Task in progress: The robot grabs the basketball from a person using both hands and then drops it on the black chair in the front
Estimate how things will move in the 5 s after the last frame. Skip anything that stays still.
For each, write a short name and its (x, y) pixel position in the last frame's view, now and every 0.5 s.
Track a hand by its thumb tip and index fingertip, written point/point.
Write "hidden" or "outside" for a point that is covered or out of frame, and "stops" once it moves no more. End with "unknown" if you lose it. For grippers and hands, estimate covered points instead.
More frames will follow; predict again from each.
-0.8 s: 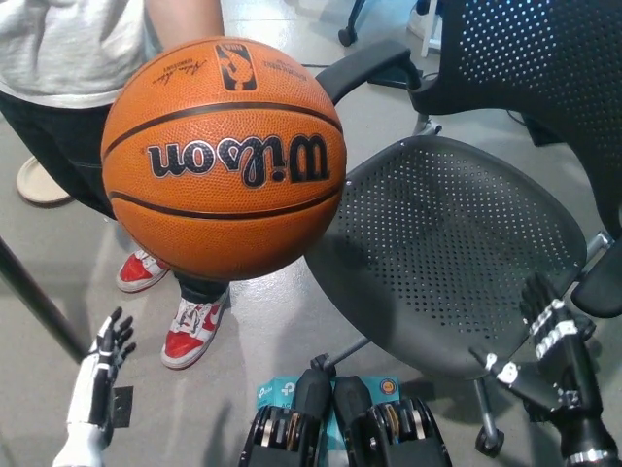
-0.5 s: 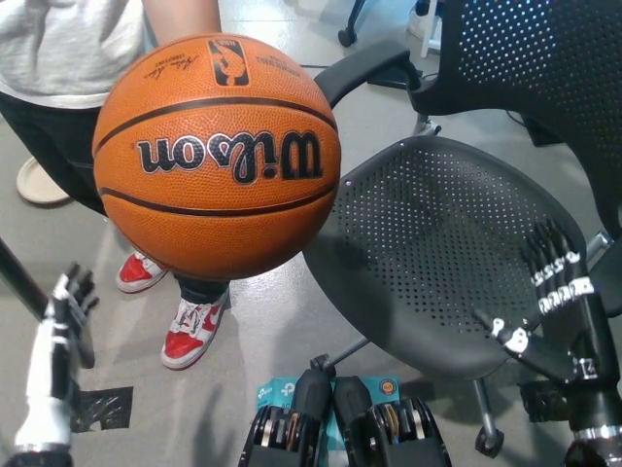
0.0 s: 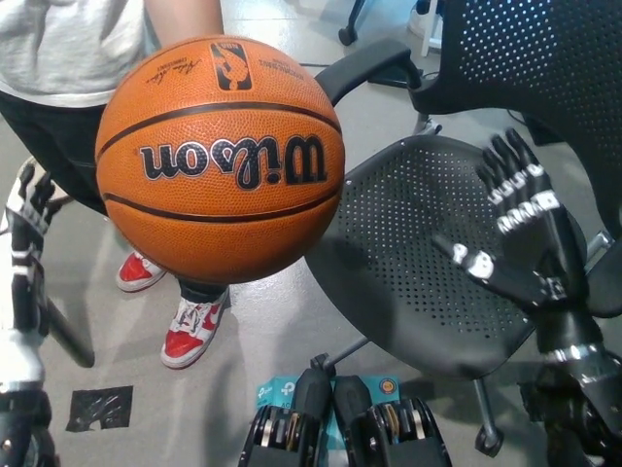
orange basketball: (221, 160) (218, 162) (210, 164) (204, 164) (208, 163) (209, 149) (194, 138) (208, 125) (244, 73) (310, 29) (406, 10)
left robot hand: (26, 219)/(30, 163) (50, 187)/(55, 127) (68, 169)/(72, 111) (77, 170)/(78, 119) (79, 168)/(84, 117) (85, 166)/(85, 113) (73, 158)/(78, 115) (90, 144)/(94, 103) (123, 76)/(124, 39) (189, 21)/(187, 0) (299, 0)/(291, 0)
right robot hand: (434, 238)/(510, 129) (376, 204)/(442, 87) (332, 185)/(391, 62) (322, 185)/(368, 64) (325, 183)/(358, 67) (328, 155)/(328, 86) (292, 123)/(303, 55) (300, 101)/(329, 40) (351, 41)/(379, 15) (424, 3)/(451, 0) (521, 0)/(543, 0)
person's hand: (149, 156)/(192, 230) (147, 157)/(191, 231) (145, 159)/(188, 232) (147, 159)/(188, 232) (151, 159)/(192, 232) (149, 146)/(190, 219) (146, 141)/(185, 214) (155, 136)/(192, 206) (187, 164)/(216, 203) (181, 164)/(198, 184) (103, 120)/(120, 142)

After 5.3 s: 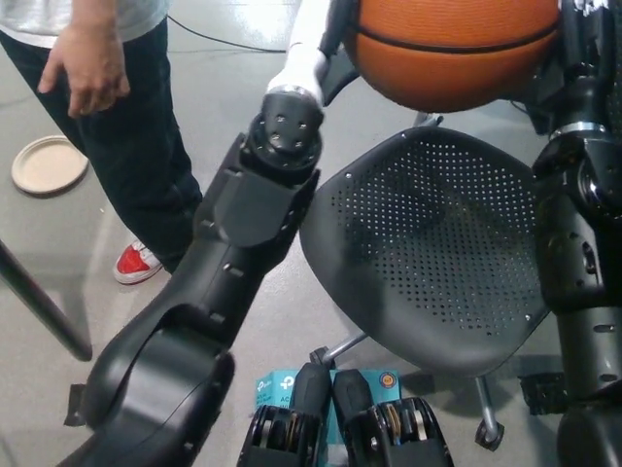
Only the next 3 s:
orange basketball: (453, 8) (458, 65) (441, 116) (439, 145) (453, 163) (478, 169) (491, 180)
left robot hand: (358, 0)/(345, 0) (388, 15)/(363, 21) (385, 56)/(356, 72) (387, 89)/(358, 105) (372, 74)/(366, 72) (281, 25)/(289, 19) (224, 42)/(236, 34)
right robot hand: (570, 0)/(586, 0) (561, 23)/(566, 20) (535, 78)/(536, 71) (529, 108)/(529, 104) outside outside outside
person's hand: (43, 91)/(74, 115) (39, 85)/(67, 112) (34, 67)/(56, 92) (19, 54)/(41, 70) outside outside outside

